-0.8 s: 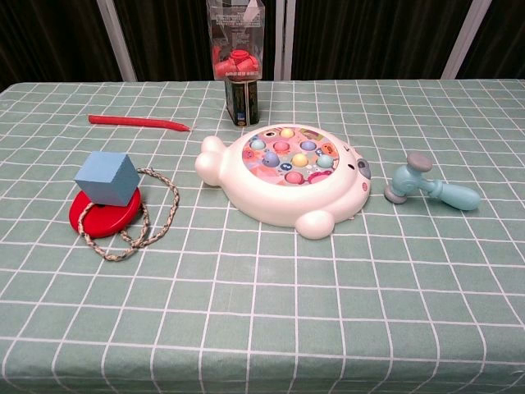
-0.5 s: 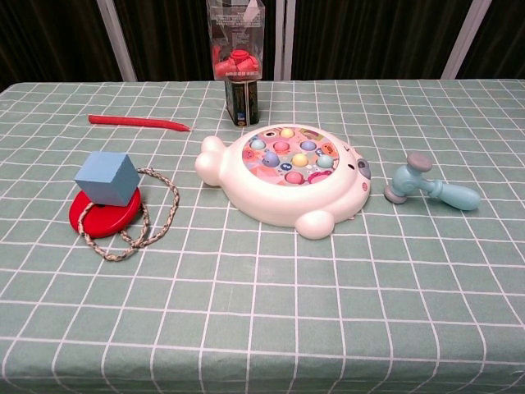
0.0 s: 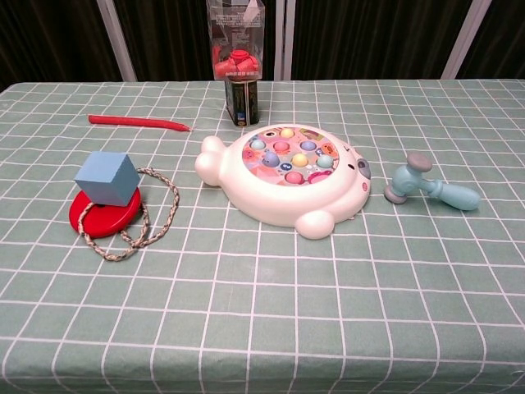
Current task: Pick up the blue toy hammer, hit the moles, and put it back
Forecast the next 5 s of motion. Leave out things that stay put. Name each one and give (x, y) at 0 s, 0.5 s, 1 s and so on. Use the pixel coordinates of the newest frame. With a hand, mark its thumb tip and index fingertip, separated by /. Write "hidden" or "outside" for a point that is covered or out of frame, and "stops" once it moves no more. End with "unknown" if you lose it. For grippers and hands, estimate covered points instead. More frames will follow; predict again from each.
blue toy hammer: (431, 185) (431, 185) (431, 185) (431, 185) (430, 184) (430, 179) (435, 156) (383, 118) (345, 125) (328, 118) (306, 121)
five-fingered robot hand: outside outside (435, 197)/(421, 157) (423, 197)/(417, 158) (421, 195)/(417, 160) (421, 187)/(416, 157) (425, 162)/(419, 133) (373, 126)/(362, 95) (336, 132)/(321, 103) (319, 125)/(302, 95) (299, 128)/(281, 99)

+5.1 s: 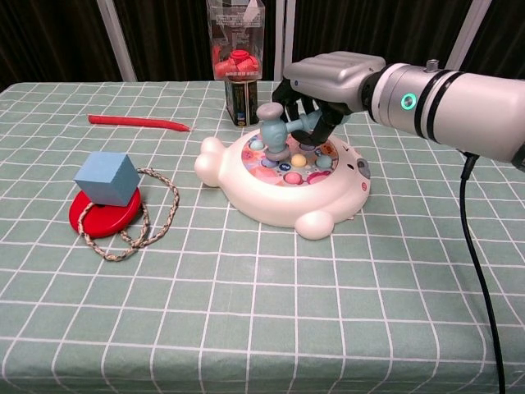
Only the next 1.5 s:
blue toy hammer: (299, 126) (366, 88) (427, 109) (436, 142)
five-fingered robot hand: (293, 134)/(275, 105) (355, 96)/(338, 66) (415, 116)/(407, 87) (441, 135)/(417, 86)

